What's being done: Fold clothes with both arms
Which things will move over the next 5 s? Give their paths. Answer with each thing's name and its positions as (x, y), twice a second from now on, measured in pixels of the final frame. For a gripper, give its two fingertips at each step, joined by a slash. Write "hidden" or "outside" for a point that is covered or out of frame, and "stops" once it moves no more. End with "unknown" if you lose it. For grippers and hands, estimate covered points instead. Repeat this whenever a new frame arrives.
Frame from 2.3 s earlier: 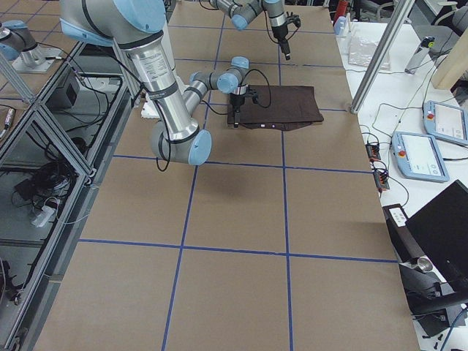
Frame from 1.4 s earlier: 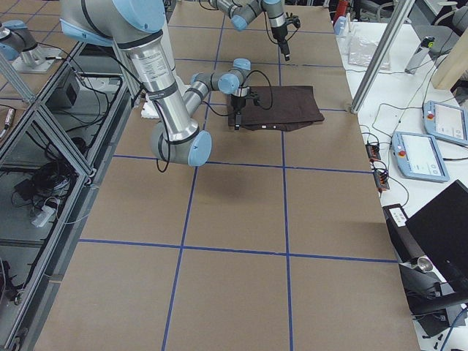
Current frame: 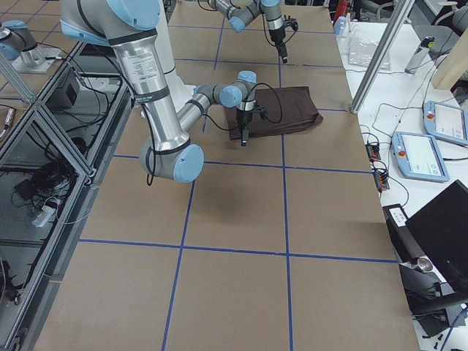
robot's left gripper: (281, 57)/(285, 63) (281, 57)/(285, 63) (281, 55)/(284, 62) (280, 52)/(284, 58) (280, 50)/(283, 55) stops
robot's right gripper: (240, 136)/(243, 145) (258, 117)/(262, 128) (274, 111)/(278, 121) (280, 119)/(286, 129) (277, 123)/(283, 133) (275, 124)/(281, 133) (277, 124)/(282, 134) (278, 124)/(283, 134) (278, 125)/(283, 135) (278, 126)/(284, 136) (281, 128)/(288, 138)

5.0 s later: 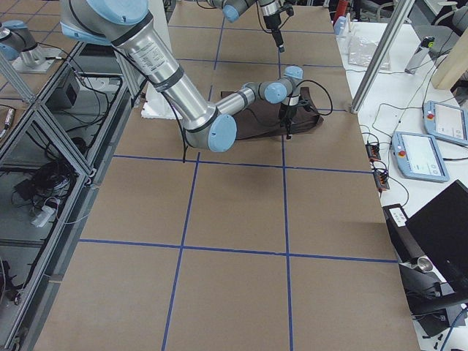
robot's left gripper: (279, 47)/(282, 53) (279, 47)/(282, 52) (271, 49)/(275, 53) (240, 68)/(247, 72) (225, 81)/(232, 86) (224, 87)/(231, 93) (221, 89)/(228, 95) (222, 91)/(228, 96) (222, 92)/(228, 97) (223, 93)/(227, 96) (225, 91)/(225, 91)
robot's right gripper: (282, 129)/(288, 139) (289, 141)/(297, 151) (295, 123)/(303, 135) (280, 106)/(285, 120) (270, 96)/(273, 111) (268, 97)/(271, 111) (268, 97)/(271, 112) (268, 98)/(271, 113) (268, 99)/(270, 114) stops

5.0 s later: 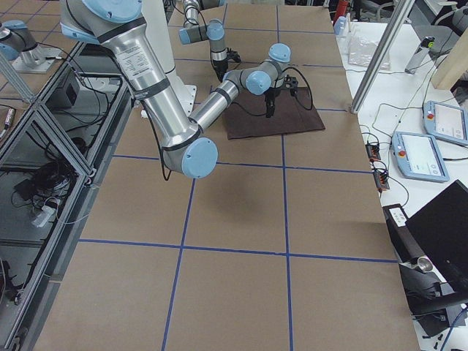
dark brown shirt: (271, 112) (271, 111) (270, 110) (270, 110) (270, 110) (269, 110) (268, 110) (267, 109) (264, 108) (259, 106) (253, 104)
robot's left gripper: (225, 91)/(225, 91) (225, 86)/(225, 86) (225, 86)/(225, 86) (225, 86)/(225, 86) (225, 86)/(225, 86) (225, 86)/(225, 86) (225, 86)/(225, 86) (225, 85)/(225, 85) (215, 81)/(215, 81) (205, 76)/(205, 76) (224, 70)/(224, 70)
robot's right gripper: (266, 102)/(268, 117) (252, 106)/(248, 119) (238, 112)/(229, 123) (232, 121)/(223, 131) (231, 123)/(221, 133) (229, 125)/(223, 131) (226, 129)/(226, 129) (226, 125)/(226, 125) (217, 116)/(217, 117) (208, 109)/(208, 109) (236, 102)/(235, 102)

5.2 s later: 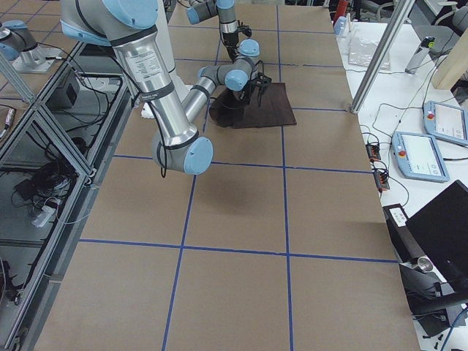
dark brown shirt: (252, 104) (259, 104) (267, 103) stops
robot's left gripper: (236, 69)/(237, 69) (278, 78)/(278, 78) (293, 74)/(298, 77) (290, 70)/(296, 76) (283, 81)/(286, 85) (281, 79)/(282, 80) (275, 82)/(276, 84) (274, 82)/(276, 84) (277, 81)/(278, 83) (278, 83)/(280, 85) (279, 85)/(279, 85)
robot's right gripper: (248, 102)/(248, 102) (281, 112)/(280, 113) (294, 111)/(290, 119) (295, 96)/(290, 109) (296, 94)/(291, 108) (296, 95)/(291, 109) (296, 97)/(291, 111) (296, 98)/(291, 111) stops

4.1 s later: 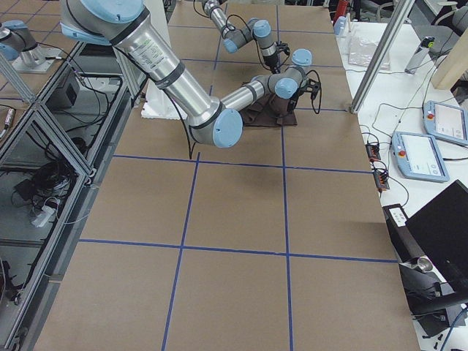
dark brown shirt: (266, 103) (267, 103) (268, 103) (270, 101) (276, 98) stops
robot's left gripper: (277, 81)/(279, 83) (278, 83)/(280, 85) (279, 84)/(279, 85) (290, 75)/(290, 75) (295, 72)/(295, 73) (297, 67)/(300, 74) (296, 57)/(298, 66) stops
robot's right gripper: (296, 99)/(290, 113) (296, 100)/(290, 113) (295, 101)/(290, 114) (295, 101)/(290, 115) (294, 101)/(289, 114) (283, 95)/(280, 109) (266, 91)/(266, 103) (262, 92)/(265, 101) (266, 96)/(269, 101) (265, 97)/(267, 101) (270, 100)/(270, 100)

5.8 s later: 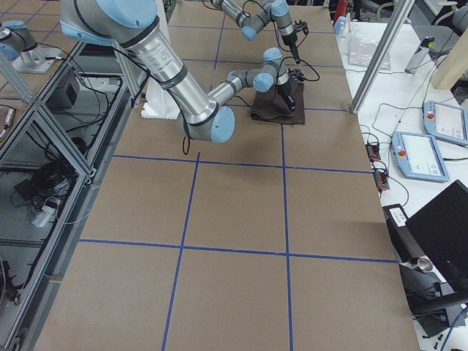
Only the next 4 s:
robot's left gripper: (295, 56)/(298, 64) (298, 51)/(301, 59) (297, 26)/(297, 34) outside outside outside outside stops
robot's right gripper: (291, 109)/(292, 111) (296, 104)/(302, 112) (304, 118)/(311, 132) (286, 164)/(295, 185) (274, 193)/(283, 215) (255, 208)/(259, 234) (247, 220)/(249, 247) (250, 228)/(251, 255) (255, 223)/(255, 250)

